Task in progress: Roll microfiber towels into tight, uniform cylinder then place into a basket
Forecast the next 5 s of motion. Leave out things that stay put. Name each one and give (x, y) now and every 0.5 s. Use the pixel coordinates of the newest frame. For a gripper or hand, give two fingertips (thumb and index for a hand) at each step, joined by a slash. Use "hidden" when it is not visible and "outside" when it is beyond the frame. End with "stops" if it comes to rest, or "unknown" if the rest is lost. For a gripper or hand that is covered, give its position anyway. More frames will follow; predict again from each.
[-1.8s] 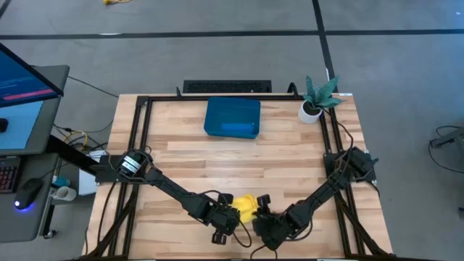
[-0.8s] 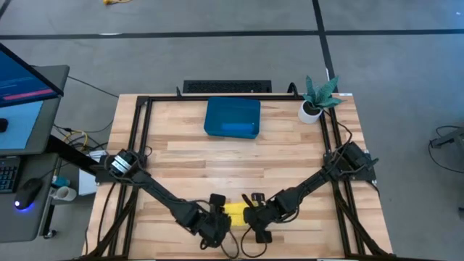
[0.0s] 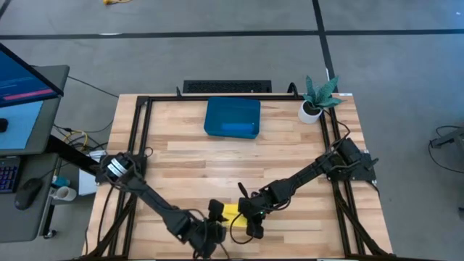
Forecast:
robot's left gripper: (228, 221)/(226, 228) (229, 216)/(228, 222) (227, 216)/(227, 222) (227, 215)/(227, 220) (227, 215)/(227, 220) (227, 215)/(227, 220) (229, 214)/(228, 219) (231, 217)/(230, 223) (228, 212)/(228, 218) stops
robot's right gripper: (248, 224)/(248, 222) (249, 225)/(249, 223) (251, 226)/(252, 219) (257, 224)/(256, 215) (249, 228)/(248, 220) (248, 218)/(249, 211) stops

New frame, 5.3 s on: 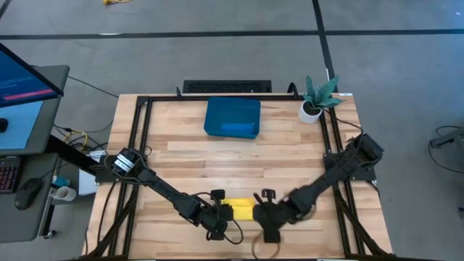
yellow microfiber towel: (239, 209) (239, 209) (240, 209) (236, 210) (233, 214) (231, 216) stops
robot's left gripper: (227, 215)/(227, 216) (228, 217)/(228, 218) (228, 217)/(228, 218) (226, 215)/(226, 216) (224, 219)/(223, 220) (223, 214)/(222, 223) (217, 212)/(216, 222) (224, 227)/(221, 234) (223, 218)/(222, 224) (227, 219)/(226, 224) (225, 215)/(224, 220)
robot's right gripper: (257, 222)/(257, 215) (254, 227)/(252, 219) (252, 218)/(251, 207) (251, 216)/(251, 215) (246, 224)/(246, 223) (246, 225)/(246, 223) stops

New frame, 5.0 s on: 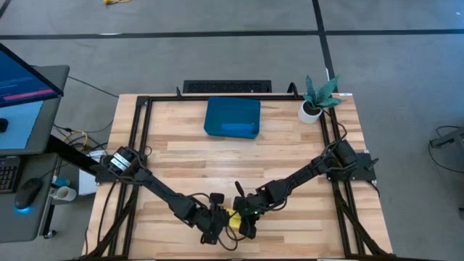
yellow microfiber towel: (231, 218) (233, 218) (236, 216) (237, 216) (237, 216) (235, 216) (230, 221) (230, 222) (230, 222) (233, 219) (240, 213)
robot's right gripper: (243, 227)/(244, 225) (244, 228)/(246, 221) (251, 224)/(251, 214) (243, 229)/(242, 221) (244, 223)/(243, 216) (243, 220)/(243, 216) (242, 232)/(242, 230) (240, 228)/(240, 226) (240, 230)/(240, 227) (244, 233)/(244, 229) (258, 212)/(257, 207)

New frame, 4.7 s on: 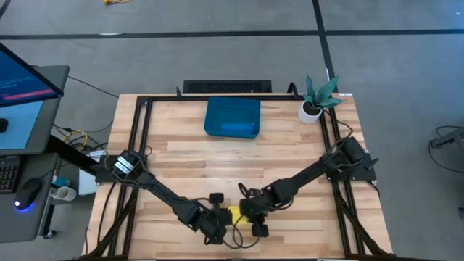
yellow microfiber towel: (237, 215) (241, 211) (242, 209) (242, 209) (242, 209) (242, 208) (240, 200) (236, 175) (237, 147) (238, 121) (238, 108)
robot's left gripper: (225, 217)/(225, 217) (227, 213)/(227, 214) (227, 210)/(227, 211) (227, 211)/(227, 212) (227, 212)/(227, 212) (227, 211)/(227, 211) (226, 206)/(226, 207) (222, 179)/(222, 179) (222, 152)/(222, 152) (223, 123)/(223, 124) (225, 105)/(225, 105)
robot's right gripper: (248, 225)/(248, 221) (257, 213)/(257, 208) (256, 204)/(256, 198) (250, 217)/(248, 205) (250, 214)/(250, 204) (248, 219)/(248, 217) (247, 208)/(247, 207) (241, 180)/(241, 179) (241, 154)/(241, 153) (242, 123)/(243, 122) (244, 109)/(244, 108)

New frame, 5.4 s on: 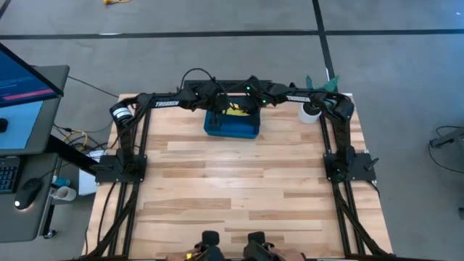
hand on the left: (193, 259)/(199, 249) (194, 260)/(199, 249) (202, 259)/(204, 249) outside outside outside outside outside outside outside outside
hand on the right: (276, 258)/(270, 249) (276, 259)/(270, 249) (274, 259)/(270, 250) (267, 254)/(272, 245) outside outside outside outside outside outside outside
robot's left gripper: (223, 107)/(223, 107) (223, 108)/(223, 110) (227, 101)/(227, 107) (217, 98)/(218, 103) (210, 107)/(212, 113) (203, 135)/(205, 141) (194, 152)/(194, 156) (182, 151)/(182, 153) (178, 150)/(178, 152) (181, 154)/(181, 155) (181, 153)/(181, 154)
robot's right gripper: (244, 111)/(244, 110) (247, 113)/(247, 112) (248, 115)/(248, 113) (250, 116)/(249, 109) (255, 110)/(256, 100) (261, 125)/(262, 115) (261, 138)/(261, 127) (276, 138)/(276, 126) (285, 139)/(286, 128) (288, 146)/(289, 135) (288, 146)/(289, 136)

